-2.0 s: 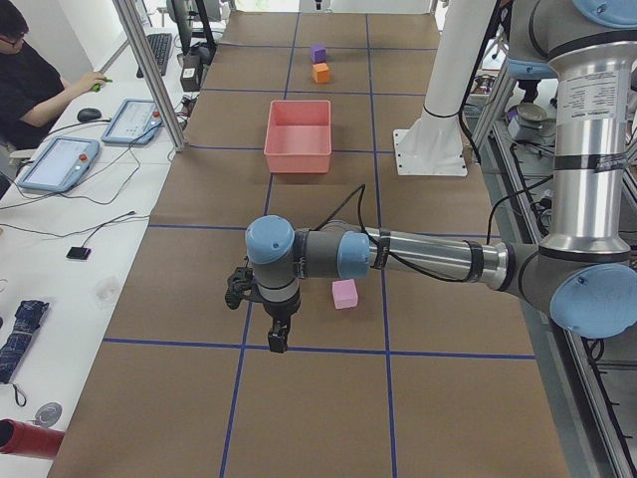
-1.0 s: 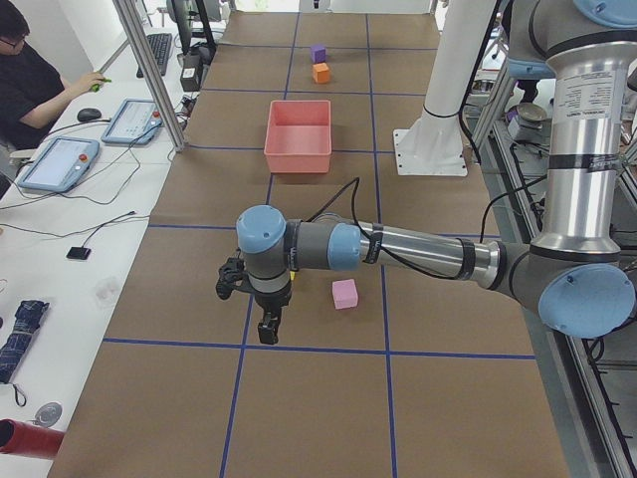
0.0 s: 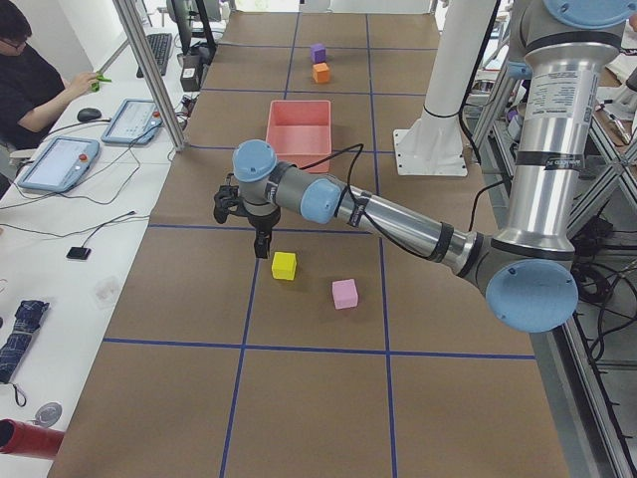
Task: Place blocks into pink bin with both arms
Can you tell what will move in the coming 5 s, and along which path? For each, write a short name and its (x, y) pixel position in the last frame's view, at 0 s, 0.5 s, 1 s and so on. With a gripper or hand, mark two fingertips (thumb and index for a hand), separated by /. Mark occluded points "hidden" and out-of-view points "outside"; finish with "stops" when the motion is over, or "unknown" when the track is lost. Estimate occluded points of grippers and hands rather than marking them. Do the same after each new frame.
yellow block: (284, 266) (284, 266) (284, 266) (284, 266) (284, 266) (284, 266) (280, 252) (275, 231) (270, 211) (270, 175) (275, 137)
robot's left gripper: (268, 251)/(272, 222) (276, 248)/(278, 222) (277, 251)/(280, 225) (276, 263)/(280, 238) (275, 276)/(279, 251) (278, 276)/(282, 252) (284, 276)/(287, 254) (285, 268)/(287, 253) (277, 237)/(277, 222) (268, 176)/(266, 162) (279, 144)/(276, 131)
robot's right gripper: (303, 5)/outside (301, 8)/(300, 2) (301, 14)/(301, 7) (300, 18)/(299, 12) (299, 20)/(299, 14) (299, 20)/(299, 14) (299, 21)/(299, 14) (296, 23)/(297, 17) (297, 41)/(297, 33) (310, 63)/(307, 53) (317, 71)/(314, 60)

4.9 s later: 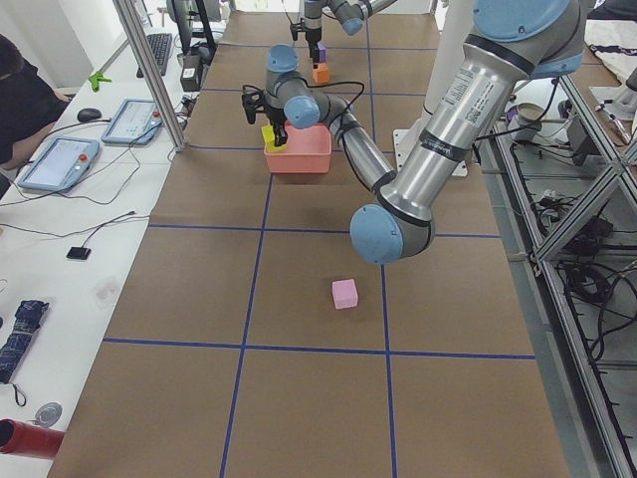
yellow block: (274, 138) (280, 130) (287, 121) (294, 126) (301, 135) (307, 144) stops
orange block: (320, 73) hidden hidden hidden hidden hidden (298, 56) (300, 85) (300, 107) (296, 121) (296, 124)
robot's left gripper: (278, 147)/(274, 134) (283, 136)/(279, 124) (290, 125)/(286, 113) (302, 124)/(298, 112) (304, 121)/(296, 102) (291, 131)/(286, 111) (287, 181)/(289, 160) (300, 225)/(306, 201) (314, 254)/(319, 227) (325, 275)/(323, 246) (329, 280)/(325, 255)
robot's right gripper: (316, 69)/(313, 59) (320, 76)/(317, 65) (322, 78)/(319, 67) (321, 78)/(318, 68) (318, 75)/(316, 68) (302, 54)/(302, 50) (295, 59)/(296, 55) (299, 93)/(300, 86) (299, 109)/(300, 101) (297, 107)/(299, 97) (293, 97)/(296, 88)

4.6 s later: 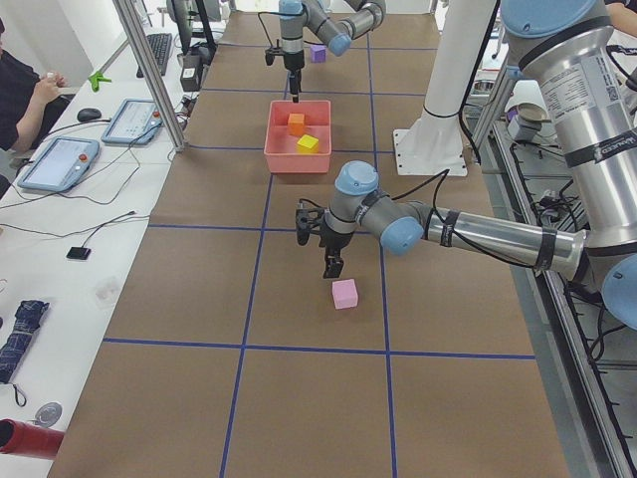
pink block: (344, 294) (344, 294) (344, 294) (343, 287) (341, 274) (339, 261) (331, 234) (315, 187) (311, 165) (308, 144) (307, 117)
person's hand, right in image: (58, 79)/(65, 83) (53, 77)/(60, 79) (48, 76)/(54, 75) (47, 76)/(53, 74) (49, 78)/(56, 77) (51, 79)/(59, 80) stops
person's hand, left in image: (49, 79)/(57, 81) (44, 76)/(52, 79) (39, 74)/(46, 77) (36, 73)/(44, 76) outside outside outside (47, 71)/(55, 73) stops
robot's left gripper: (325, 276)/(322, 248) (331, 284)/(326, 259) (334, 301)/(331, 275) (340, 303)/(337, 277) (347, 300)/(344, 278) (346, 280)/(344, 265) (332, 242)/(330, 228) (315, 183)/(312, 171) (312, 154)/(309, 143) (310, 145)/(307, 134) (311, 119)/(307, 108)
robot's right gripper: (296, 105)/(299, 95) (292, 96)/(295, 86) (289, 88)/(293, 79) (287, 78)/(291, 70) (282, 60)/(286, 52) (286, 45)/(287, 36) (303, 36)/(301, 26) (310, 41)/(305, 32) (318, 50)/(312, 41) (323, 56)/(317, 47) (320, 57)/(316, 51)

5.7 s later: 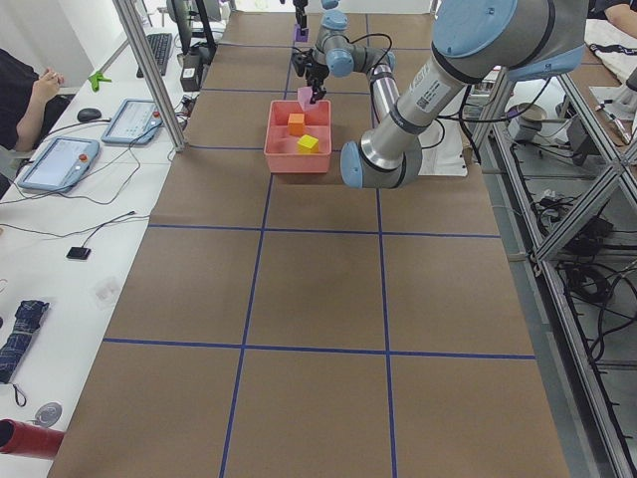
pink block: (309, 98) (312, 122) stops
purple block: (301, 33) (293, 26) (285, 20) (288, 41) (295, 69) (297, 98) (289, 126) (283, 146) stops
person's hand, right in image: (54, 74)/(63, 79) (54, 74)/(63, 79) (52, 74)/(61, 79) (50, 74)/(59, 79) (48, 74)/(57, 79) (46, 75)/(55, 79) (46, 75)/(55, 79) (46, 74)/(55, 78) (44, 70)/(53, 74) stops
person's hand, left in image: (46, 72)/(55, 75) (46, 72)/(55, 75) (44, 72)/(53, 74) outside outside outside outside (10, 60)/(21, 66) (21, 63)/(30, 67) (36, 67)/(43, 68) (37, 67)/(43, 67)
robot's left gripper: (312, 104)/(308, 94) (312, 109)/(307, 93) (304, 105)/(301, 88) (279, 150)/(282, 132) (254, 212)/(268, 192) (252, 264)/(268, 237) (255, 278)/(270, 251) (254, 296)/(268, 267) (256, 322)/(269, 290) (263, 353)/(278, 318) (266, 352)/(279, 316)
robot's right gripper: (304, 37)/(302, 32) (295, 29)/(293, 25) (285, 21)/(284, 18) (284, 35)/(286, 31) (294, 67)/(296, 63) (300, 99)/(303, 93) (297, 107)/(301, 99) (291, 80)/(297, 72) (295, 39)/(297, 30) (307, 23)/(308, 14) (309, 19)/(309, 9)

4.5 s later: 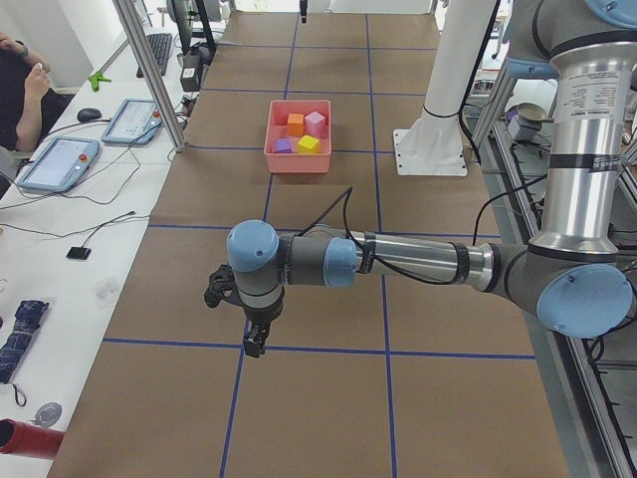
person's hand, right in image: (42, 66)/(50, 69) (44, 66)/(52, 69) (46, 66)/(54, 70) (51, 71)/(59, 76) (59, 83)/(68, 86) (67, 95)/(76, 96) outside outside outside outside outside
person's hand, left in image: (36, 67)/(43, 68) (37, 67)/(43, 67) (37, 68)/(44, 66) (31, 70)/(36, 68) (16, 74)/(21, 74) (1, 78)/(5, 80) (1, 80)/(5, 82) (1, 83)/(5, 84) (2, 80)/(9, 82) stops
robot's left gripper: (263, 353)/(278, 317) (266, 352)/(279, 316) (270, 355)/(280, 319) (276, 363)/(284, 326) stops
robot's right gripper: (307, 23)/(307, 14) (309, 20)/(309, 10) (311, 16)/(311, 7) (310, 9)/(310, 2) (311, 4)/outside (314, 6)/outside stops

